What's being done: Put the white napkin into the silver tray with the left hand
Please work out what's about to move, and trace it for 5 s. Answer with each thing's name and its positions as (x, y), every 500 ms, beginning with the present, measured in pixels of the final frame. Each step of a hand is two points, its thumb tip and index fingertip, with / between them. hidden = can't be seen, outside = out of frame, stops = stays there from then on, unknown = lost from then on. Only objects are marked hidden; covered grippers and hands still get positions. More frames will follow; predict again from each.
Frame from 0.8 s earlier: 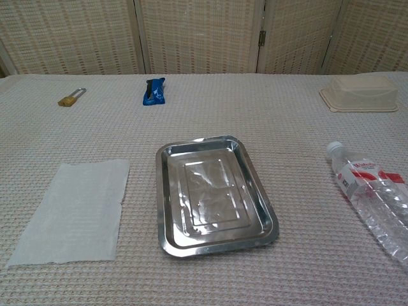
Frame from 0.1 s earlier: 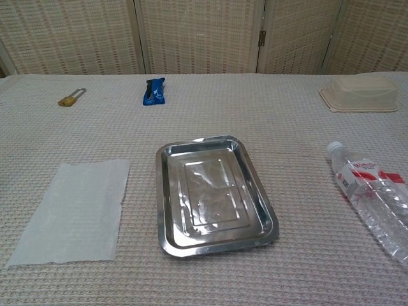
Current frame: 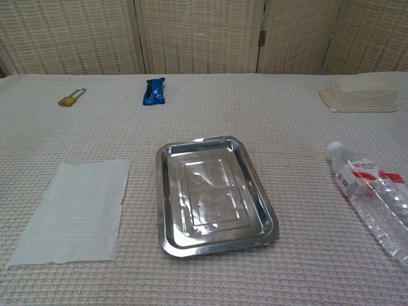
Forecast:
white napkin: (78, 213) (78, 213) (80, 212) (92, 207) (96, 198) (85, 175) (76, 140) (158, 117) (189, 167) (217, 196) (219, 192)
left robot hand: outside (0, 214)/(3, 176) (22, 229)/(34, 199) (41, 228)/(58, 203) (43, 217)/(65, 194) (36, 184)/(57, 162) (52, 135)/(63, 116) (130, 92)/(140, 79) (161, 141)/(172, 133) (186, 174)/(196, 170) (185, 186)/(204, 159)

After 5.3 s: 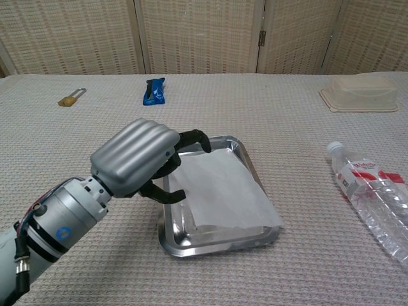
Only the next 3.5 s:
white napkin: (220, 190) (212, 200) stops
left robot hand: (185, 194)/(208, 152) (154, 211)/(194, 151) (153, 180)/(178, 166) (135, 224)/(168, 217) (143, 232)/(179, 223) (146, 245)/(182, 237) (154, 243)/(190, 235) (133, 193)/(175, 175)

